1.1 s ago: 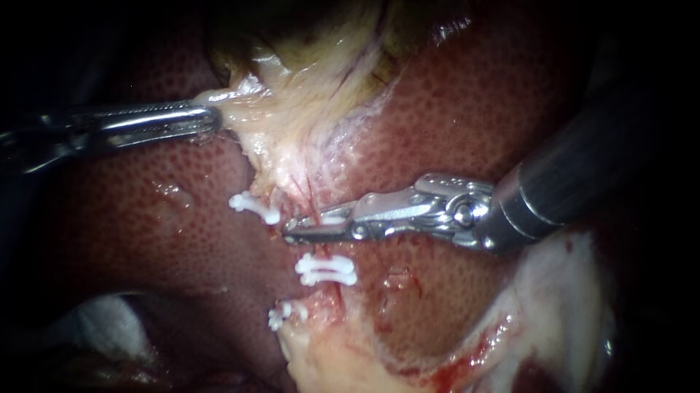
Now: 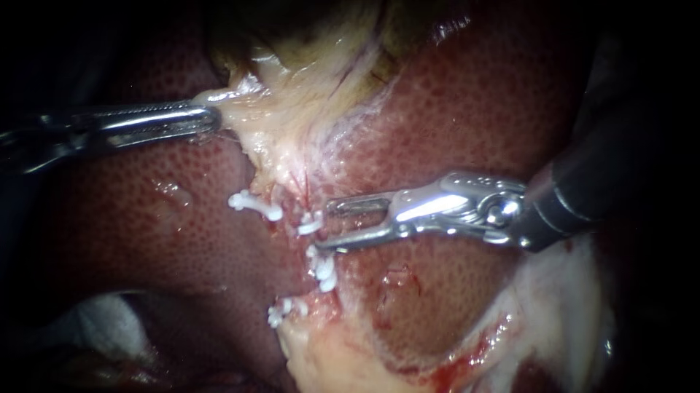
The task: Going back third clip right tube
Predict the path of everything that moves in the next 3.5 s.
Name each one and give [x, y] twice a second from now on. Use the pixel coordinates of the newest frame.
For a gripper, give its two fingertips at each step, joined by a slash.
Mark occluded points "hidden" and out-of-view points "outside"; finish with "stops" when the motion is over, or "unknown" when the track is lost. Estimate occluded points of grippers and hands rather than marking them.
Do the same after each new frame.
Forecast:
white surgical clip: [311, 223] [306, 225] [296, 229] [300, 235] [309, 234] [310, 226] stops
right gripper: [326, 206]/[315, 247] [330, 204]/[317, 243] [308, 219]/[292, 262] [298, 230]/[285, 275] [299, 231]/[290, 275] [331, 211]/[324, 254] [380, 194]/[382, 248] [410, 193]/[415, 252]

